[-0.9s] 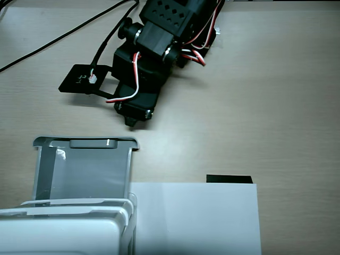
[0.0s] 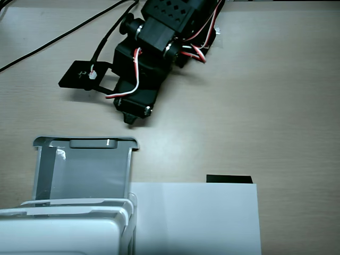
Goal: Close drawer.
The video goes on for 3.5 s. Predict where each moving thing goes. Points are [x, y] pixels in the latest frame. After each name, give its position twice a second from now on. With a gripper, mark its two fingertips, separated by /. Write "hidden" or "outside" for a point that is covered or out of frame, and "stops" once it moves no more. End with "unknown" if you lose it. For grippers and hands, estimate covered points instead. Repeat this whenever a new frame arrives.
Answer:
gray plastic drawer: [83, 172] [83, 172] [83, 172] [82, 185] [79, 214] [78, 226] stops
gripper: [130, 121]/[130, 121] [127, 122]/[127, 122] [117, 120]/[117, 120] [112, 142]/[112, 142] [106, 186]/[106, 186] [110, 192]/[110, 192] [115, 172]/[115, 172] [125, 127]/[125, 127]

